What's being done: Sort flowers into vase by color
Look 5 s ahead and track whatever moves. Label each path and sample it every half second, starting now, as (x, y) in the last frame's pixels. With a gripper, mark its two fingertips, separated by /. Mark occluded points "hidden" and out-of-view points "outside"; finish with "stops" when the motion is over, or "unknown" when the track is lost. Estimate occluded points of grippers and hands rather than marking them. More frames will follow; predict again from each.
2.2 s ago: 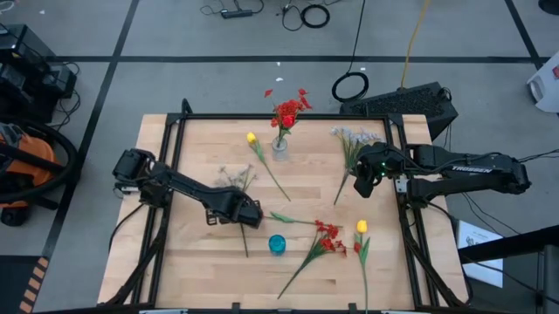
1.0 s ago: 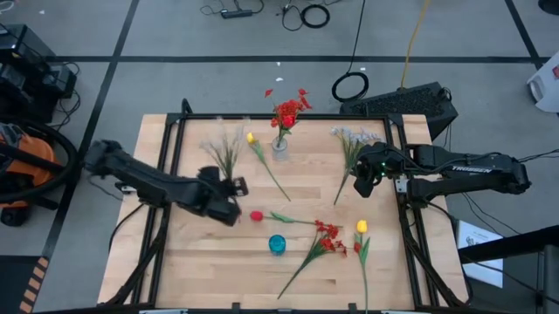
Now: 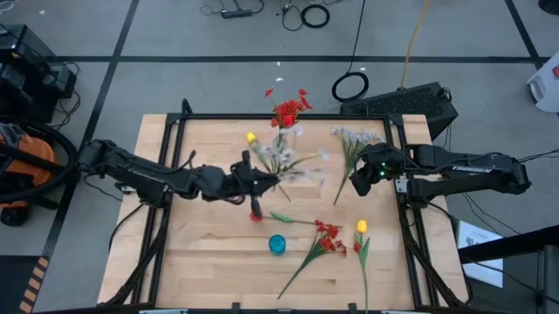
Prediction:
white flower bunch: (283, 168) (278, 185) (273, 203) (268, 220) (279, 222) (287, 225) (293, 228) (296, 234) (298, 236) (299, 231) (299, 229)
robot's left gripper: (283, 178)/(283, 179) (279, 201)/(278, 202) (275, 215)/(274, 216) (274, 231)/(274, 233) (282, 235)/(281, 236) (286, 236)/(285, 239) (285, 231)/(285, 238) (279, 226)/(279, 240) (252, 205)/(254, 218) (229, 185)/(232, 193) (229, 189)/(231, 195)
robot's right gripper: (349, 178)/(351, 176) (349, 178)/(351, 176) (350, 176)/(352, 174) (352, 185)/(354, 183) (352, 191)/(354, 189) (352, 190)/(354, 188) (352, 189)/(354, 186) (351, 184)/(354, 182) (351, 177)/(353, 176) (357, 204)/(357, 204) (369, 237)/(372, 236)

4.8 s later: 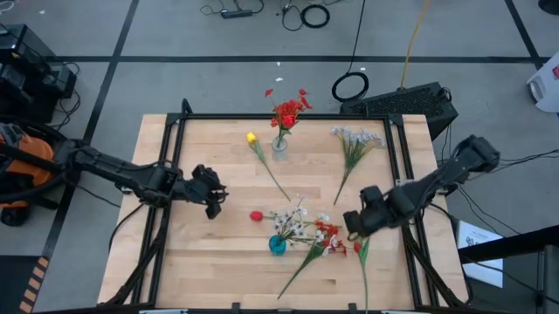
yellow tulip: (362, 260) (362, 260) (359, 252) (356, 244) (352, 229) (344, 231) (335, 238) (316, 243) (293, 243) (276, 242) (274, 235)
robot's right gripper: (366, 222)/(366, 222) (366, 250)/(372, 249) (359, 261)/(366, 258) (374, 259)/(374, 259) (350, 227)/(350, 227) (342, 234)/(342, 234) (339, 243)/(339, 243) (314, 251)/(314, 251) (280, 248)/(280, 248) (271, 237)/(271, 237) (270, 234)/(270, 234)

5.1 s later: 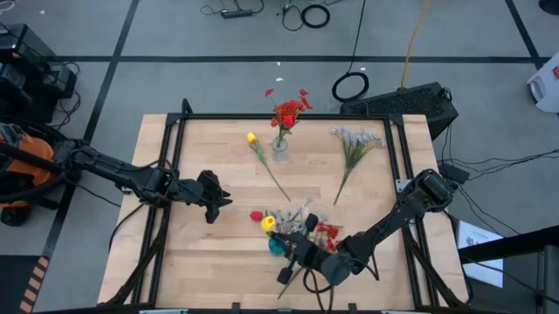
yellow tulip: (273, 234) (273, 232) (270, 235) (264, 235) stops
light blue flower bunch: (353, 157) (353, 157) (353, 157) (353, 157) (353, 157) (353, 157) (353, 157) (352, 156) (349, 151) (345, 147) (341, 147)
robot's left gripper: (230, 195)/(232, 201) (230, 195)/(232, 201) (230, 195)/(232, 201) (230, 195)/(232, 201) (230, 195)/(232, 201) (230, 190)/(233, 196) (233, 187)/(236, 192) (233, 184)/(236, 189) (233, 183)/(236, 188) (232, 183)/(235, 188) (229, 185)/(232, 190)
robot's right gripper: (270, 233)/(270, 233) (270, 234)/(273, 229) (284, 227)/(287, 220) (305, 173)/(306, 173) (300, 153)/(300, 153) (347, 149)/(347, 149) (356, 159)/(361, 159) (350, 158)/(360, 160) (344, 160)/(355, 161) (346, 164)/(346, 164) (342, 155)/(342, 155)

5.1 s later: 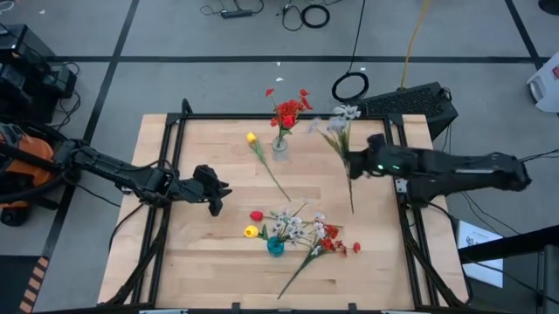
white flower bunch: (296, 231) (296, 231) (296, 231) (296, 231) (293, 230) (285, 226) stops
yellow tulip: (261, 235) (261, 235) (261, 235) (261, 235) (261, 235) (260, 235) (261, 237) (267, 244) (268, 249) stops
light blue flower bunch: (341, 147) (327, 172) (313, 197) (299, 222) (272, 230) (254, 224) (246, 222) (251, 225) (257, 230) (262, 233) (267, 233)
robot's left gripper: (229, 185)/(232, 190) (229, 185)/(232, 191) (229, 188)/(232, 194) (229, 193)/(231, 199) (229, 197)/(231, 203) stops
robot's right gripper: (343, 153)/(343, 153) (339, 167)/(339, 167) (333, 204)/(333, 204) (303, 238)/(303, 238) (272, 238)/(272, 238) (263, 227)/(263, 227) (257, 225)/(257, 225) (262, 226)/(262, 226) (270, 235)/(270, 235) (270, 239)/(272, 236) (268, 241)/(273, 235)

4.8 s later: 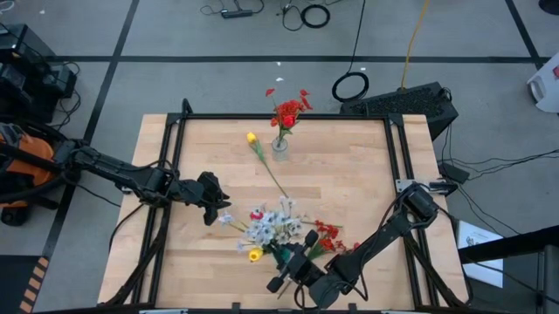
white flower bunch: (283, 224) (284, 225) (283, 225) (282, 225) (282, 225) (282, 225) (282, 225) (282, 225) (282, 225) (295, 237) (302, 246)
yellow tulip: (266, 252) (269, 254) (270, 255) (270, 255) (270, 255) (270, 255) (270, 255) (270, 255) (270, 255) (281, 261) (290, 265)
light blue flower bunch: (264, 233) (269, 234) (269, 234) (269, 234) (269, 234) (269, 234) (269, 234) (269, 234) (270, 234) (293, 245) (308, 255)
teal glass vase: (281, 253) (281, 253) (281, 253) (281, 253) (281, 253) (281, 253) (281, 253) (281, 253) (281, 253) (278, 255) (260, 255)
robot's right gripper: (268, 241)/(272, 236) (271, 249)/(277, 242) (279, 255)/(285, 248) (297, 261)/(301, 255) (288, 281)/(288, 281) (303, 286)/(303, 286) (311, 270)/(311, 270) (311, 261)/(312, 261) (306, 258)/(315, 260) (307, 260)/(315, 262) (332, 257)/(336, 257)

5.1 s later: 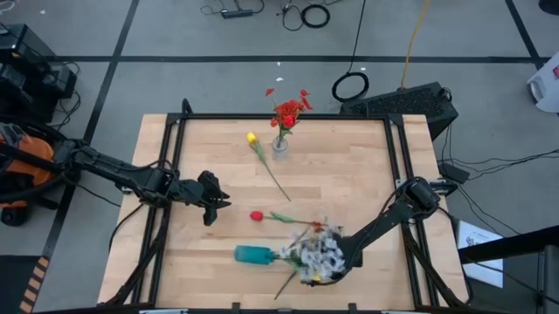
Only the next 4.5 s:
white flower bunch: (302, 246) (290, 232) (295, 221) (298, 220) (300, 218) stops
yellow tulip: (291, 264) (282, 256) (279, 229) (279, 222) (280, 215) (281, 208) stops
light blue flower bunch: (307, 256) (298, 245) (297, 215) (298, 210) (299, 205) (300, 201) stops
robot's left gripper: (229, 197)/(231, 204) (231, 197)/(232, 203) (231, 197)/(232, 203) (231, 191)/(234, 196) (235, 185)/(237, 189) (250, 203)/(253, 208) (265, 202)/(268, 207) (264, 194)/(272, 204) (258, 210)/(266, 222) (261, 227)/(270, 240)
robot's right gripper: (326, 253)/(330, 254) (313, 235)/(317, 235) (332, 206)/(336, 206) (352, 176)/(356, 175) (365, 171)/(369, 170) (353, 184)/(356, 183) stops

